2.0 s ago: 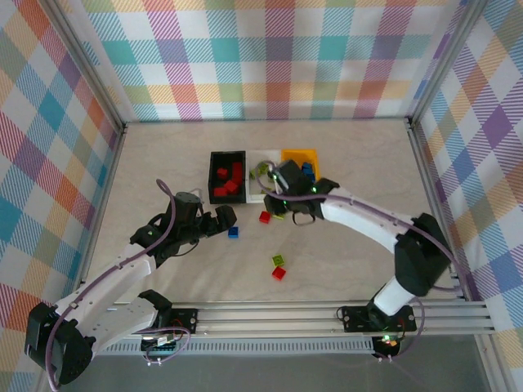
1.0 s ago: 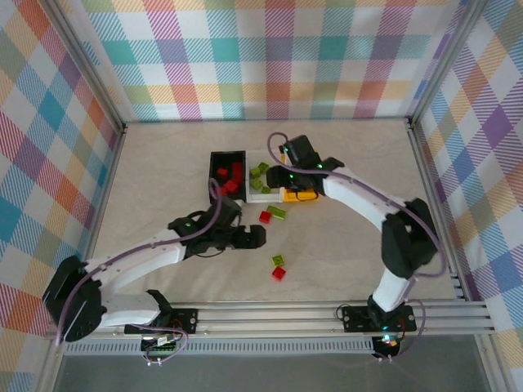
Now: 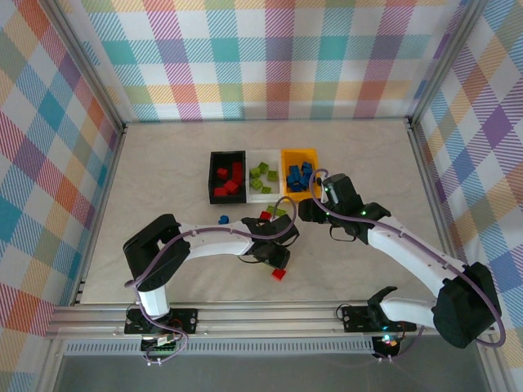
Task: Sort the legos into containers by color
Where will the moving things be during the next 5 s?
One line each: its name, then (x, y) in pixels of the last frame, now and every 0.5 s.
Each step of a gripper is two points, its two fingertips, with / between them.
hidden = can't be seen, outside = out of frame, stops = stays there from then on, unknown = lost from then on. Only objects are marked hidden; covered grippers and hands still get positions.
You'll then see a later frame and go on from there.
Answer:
red lego brick: (279, 274) (279, 274) (279, 274) (279, 274) hidden hidden hidden hidden hidden (237, 190) (237, 190)
robot's left gripper: (269, 256)/(281, 261) (261, 220)/(274, 222) (258, 175)/(271, 176) (254, 171)/(282, 170) (215, 215)/(242, 209) (198, 228)/(224, 219) (195, 231)/(221, 222) (191, 236)/(218, 227) (193, 237)/(219, 229) (210, 225)/(231, 221) (216, 219)/(229, 218)
robot's right gripper: (302, 208)/(319, 208) (304, 211)/(320, 211) (303, 214)/(320, 215) (289, 232)/(304, 230) (272, 271)/(287, 262) (277, 275)/(286, 269) (248, 230)/(256, 226) (226, 180)/(234, 178) (230, 185)/(243, 182) (265, 215)/(278, 212) (279, 219)/(293, 217)

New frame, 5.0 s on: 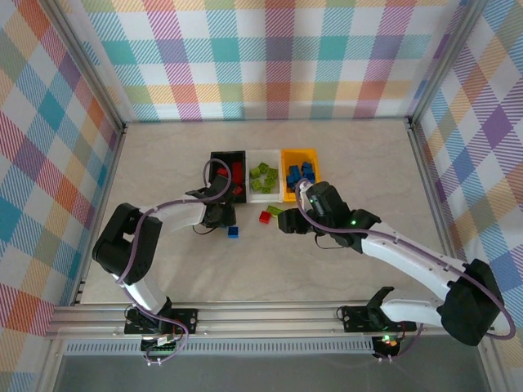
red lego brick: (265, 217) (265, 217) (265, 217) (265, 217) (265, 217) hidden hidden hidden hidden hidden (235, 184)
robot's left gripper: (217, 219)/(229, 218) (223, 215)/(230, 214) (279, 174)/(285, 174) (288, 165)/(306, 164) (258, 196)/(280, 196) (251, 221)/(272, 224) (259, 214)/(271, 217) (251, 214)/(259, 215) (225, 175)/(233, 174) (221, 178)/(246, 172) (206, 225)/(232, 217)
robot's right gripper: (280, 219)/(293, 216) (288, 216)/(301, 214) (302, 228)/(315, 228) (303, 229)/(318, 229) (303, 229)/(318, 229) (303, 228)/(318, 228) (304, 227)/(319, 227) (304, 227)/(319, 227) (304, 228)/(318, 228) (300, 230)/(316, 230) (287, 226)/(302, 226)

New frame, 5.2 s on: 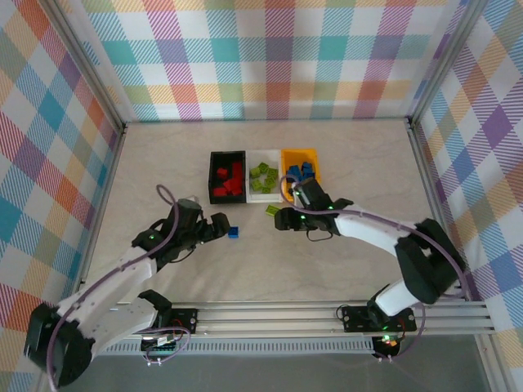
square blue lego brick: (233, 233) hidden hidden hidden hidden hidden (297, 171) stops
robot's left gripper: (197, 231)/(223, 222) (181, 233)/(207, 221) (177, 234)/(203, 222) (182, 234)/(207, 221) (211, 233)/(236, 226) (230, 229)/(257, 225) (218, 222)/(246, 217) (207, 229)/(235, 223) (206, 231)/(233, 225) stops
robot's right gripper: (277, 222)/(291, 222) (230, 218)/(245, 213) (227, 232)/(239, 226) (240, 232)/(247, 228) (286, 179)/(295, 179) (286, 160)/(301, 161) (281, 212)/(296, 210) (277, 220)/(292, 218) (271, 213)/(285, 211) (264, 220)/(278, 214) (266, 218)/(273, 214)

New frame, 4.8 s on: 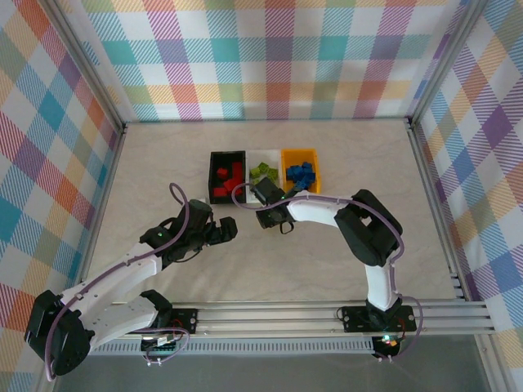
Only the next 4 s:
robot's left gripper: (203, 232)/(231, 226) (202, 232)/(229, 225) (201, 231)/(228, 223) (193, 226)/(221, 218) (161, 198)/(189, 187) (154, 200)/(181, 193) (160, 198)/(187, 193) stops
robot's right gripper: (265, 218)/(275, 214) (272, 226)/(279, 222) (261, 181)/(270, 178) (257, 163)/(277, 161) (288, 193)/(315, 190) (328, 185)/(356, 191) (355, 194)/(383, 200) (349, 189)/(376, 192) (350, 187)/(376, 189)

